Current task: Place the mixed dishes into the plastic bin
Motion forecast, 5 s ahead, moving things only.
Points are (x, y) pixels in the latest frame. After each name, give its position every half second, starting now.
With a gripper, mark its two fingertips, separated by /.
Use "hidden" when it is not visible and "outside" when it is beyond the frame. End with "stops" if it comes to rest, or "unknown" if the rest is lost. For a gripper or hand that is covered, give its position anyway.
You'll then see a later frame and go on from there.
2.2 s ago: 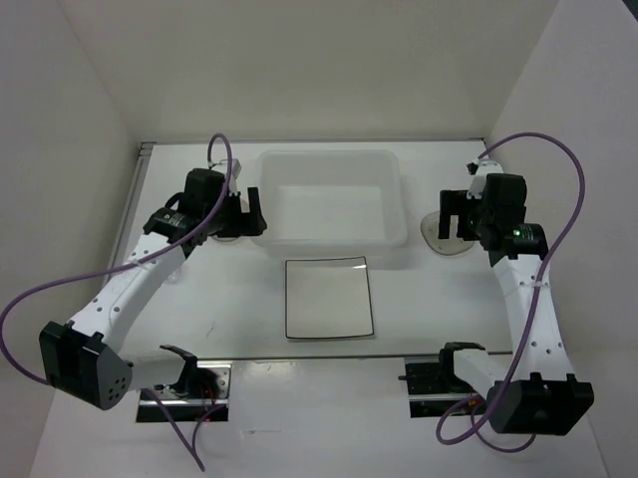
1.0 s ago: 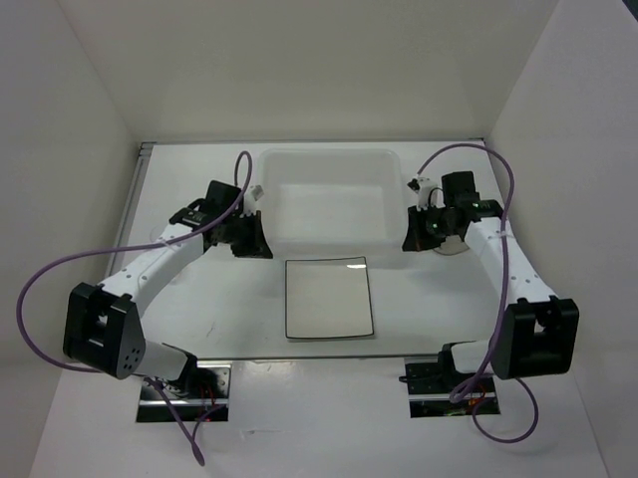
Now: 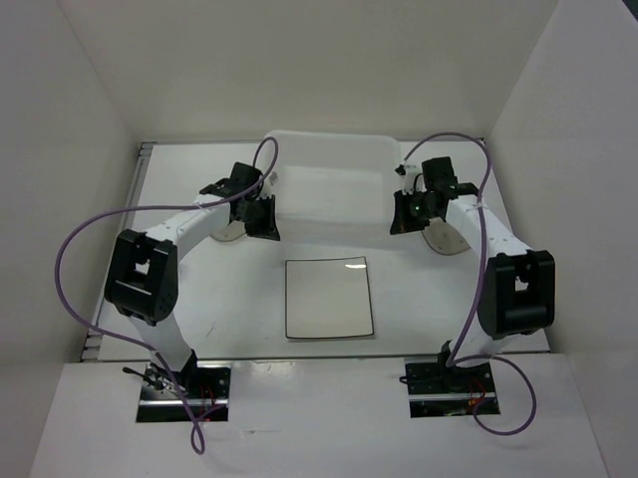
translucent white plastic bin: (332, 186) (327, 179) (324, 174) stops
square white plate with black rim: (328, 298) (328, 298) (328, 298) (328, 298) (328, 298) (329, 299) (330, 301) (328, 300) (328, 296) (327, 290) (328, 275)
robot's left gripper: (279, 238)/(279, 238) (280, 229)/(280, 229) (259, 257)/(285, 254) (270, 294)/(295, 290) (282, 296)/(305, 292) (289, 294)/(306, 292) (290, 299)/(295, 298) (285, 299)/(290, 298) (287, 297)/(292, 296) (289, 274)/(294, 273) (291, 257)/(295, 256)
robot's right gripper: (391, 232)/(391, 232) (387, 206)/(387, 206) (374, 243)/(398, 241) (357, 270)/(379, 271) (362, 277)/(372, 277) (351, 284)/(364, 284) (360, 286)/(364, 285) (356, 278)/(358, 277) (354, 278)/(355, 277) (358, 281)/(358, 281) (358, 266)/(359, 266)

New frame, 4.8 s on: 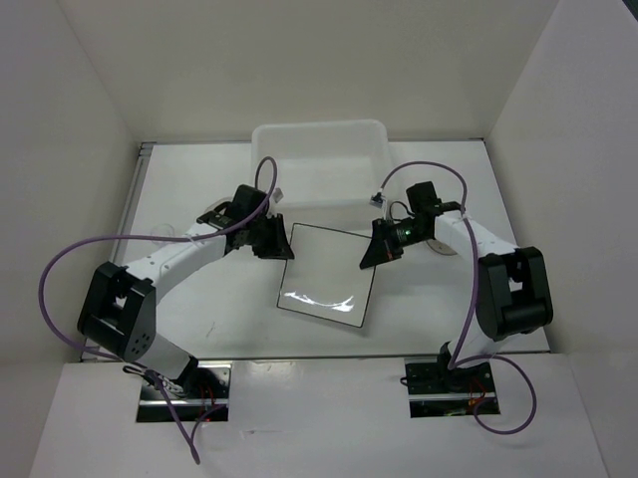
square white plate with black rim: (328, 275) (327, 275) (326, 272) (325, 266) (322, 246) (322, 231) (319, 202) (318, 165) (325, 144) (331, 142) (332, 164)
robot's left gripper: (291, 257)/(295, 256) (292, 255)/(296, 255) (298, 244)/(302, 244) (301, 233)/(305, 233) (303, 209)/(306, 208) (288, 198)/(289, 198) (259, 205)/(259, 205) (254, 211)/(255, 211) (257, 208)/(257, 207) (254, 209)/(255, 208) (256, 214)/(256, 213)
robot's right gripper: (359, 266)/(359, 266) (358, 266)/(359, 266) (359, 268)/(359, 268) (359, 268)/(359, 268) (360, 260)/(361, 260) (359, 237)/(360, 237) (355, 204)/(355, 204) (351, 170)/(351, 171) (356, 149)/(356, 149) (359, 145)/(360, 146) (358, 159)/(359, 159)

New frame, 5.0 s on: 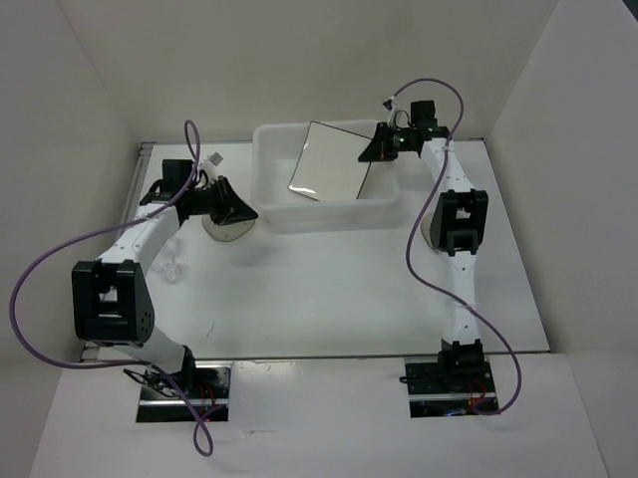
translucent white plastic bin: (325, 174) (326, 175) (336, 176) stops
square white plate with black rim: (332, 164) (333, 166) (326, 177) (325, 185) stops
small smoky glass dish: (447, 232) (447, 232) (447, 232) (447, 232) (447, 232) (447, 232) (447, 232) (451, 234) (464, 237) (471, 256) (471, 256)
robot's left gripper: (256, 215)/(257, 215) (256, 219)/(257, 219) (255, 221)/(255, 220) (254, 221)/(255, 220) (242, 214)/(249, 210) (238, 217)/(252, 210) (241, 213)/(255, 206) (243, 231)/(256, 224) (242, 231)/(256, 224) (242, 233)/(256, 226) (244, 236)/(257, 228)
robot's right gripper: (358, 159)/(359, 159) (358, 161)/(359, 161) (349, 165)/(362, 165) (353, 149)/(371, 147) (396, 94)/(427, 95) (443, 173)/(473, 184) (447, 220)/(475, 230) (446, 230)/(475, 239) (454, 232)/(480, 242) (444, 226)/(467, 236) (463, 225)/(490, 233)

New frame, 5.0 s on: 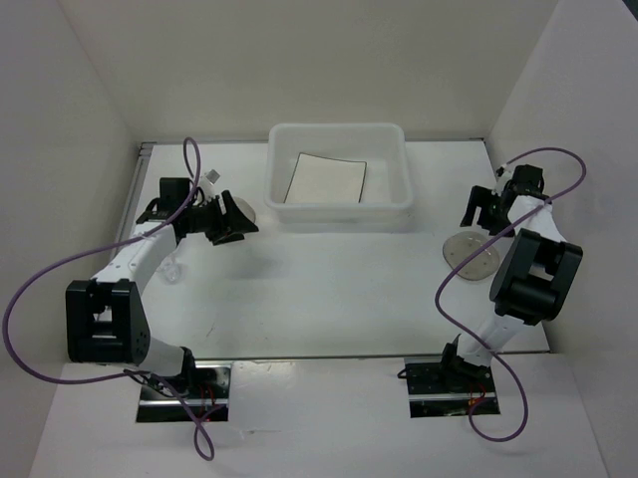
small smoky glass dish: (471, 256) (471, 256) (460, 246) (446, 241) (435, 243) (423, 238) (402, 226) (379, 187) (352, 155) (329, 168) (330, 176)
robot's right gripper: (463, 225)/(490, 233) (478, 243)/(507, 249) (476, 249)/(494, 252) (469, 248)/(469, 248) (458, 251)/(458, 251) (447, 251)/(447, 251) (421, 239)/(421, 239) (409, 158)/(409, 158) (376, 155)/(376, 155) (352, 167)/(352, 167) (347, 174)/(352, 173)

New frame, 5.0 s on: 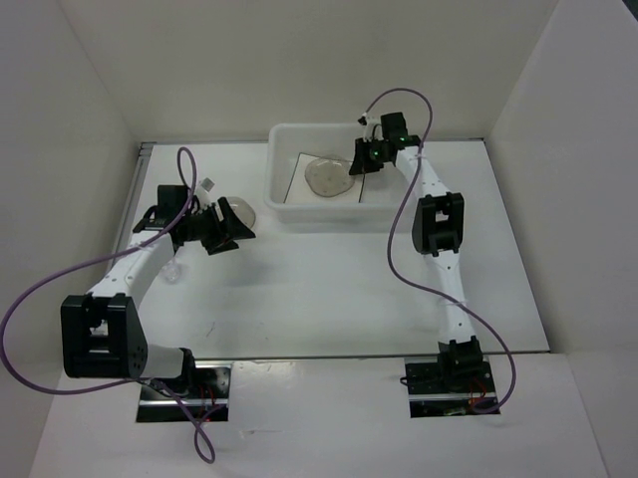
small smoky glass dish: (228, 219) (228, 219) (228, 219) (228, 219) (233, 217) (246, 211) (231, 177) (250, 131) (313, 135) (344, 151) (325, 166)
robot's left gripper: (238, 245)/(254, 235) (228, 243)/(246, 232) (211, 233)/(231, 220) (203, 234)/(223, 220) (209, 233)/(224, 223) (223, 221)/(223, 221) (203, 184)/(203, 184) (231, 127)/(231, 127) (299, 117)/(299, 117) (322, 155)/(322, 155) (303, 171)/(303, 171)
robot's right gripper: (349, 174)/(352, 174) (339, 134)/(359, 129) (357, 97)/(381, 81) (364, 117)/(391, 103) (421, 83)/(457, 70) (437, 78)/(475, 65) (429, 95)/(463, 86) (434, 104)/(466, 97) (445, 98)/(482, 89) (452, 106)/(490, 99) (452, 109)/(489, 102)

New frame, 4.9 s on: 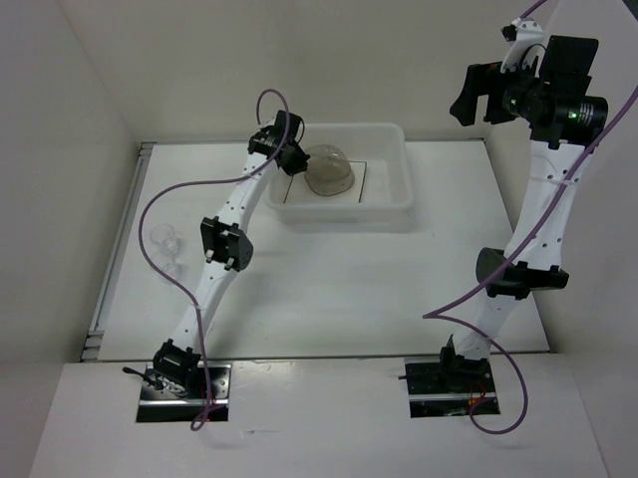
clear plastic cup: (165, 240) (165, 240) (165, 240) (165, 240) (165, 240) (165, 240) (165, 240) (165, 240) (152, 223) (209, 150) (291, 136)
robot's left gripper: (305, 169)/(305, 169) (302, 176)/(306, 174) (302, 184)/(317, 172) (181, 110)/(207, 91) (132, 234)/(154, 211) (152, 244)/(170, 226) (139, 249)/(155, 232) (144, 255)/(159, 240) (147, 239)/(147, 238) (184, 148)/(184, 147) (302, 151)/(302, 151)
robot's right gripper: (452, 109)/(489, 102) (451, 112)/(487, 106) (450, 112)/(486, 106) (439, 124)/(470, 118) (416, 182)/(440, 181) (416, 184)/(440, 182) (416, 188)/(440, 186) (416, 190)/(441, 187) (417, 192)/(442, 189) (417, 194)/(442, 191) (427, 197)/(452, 195)

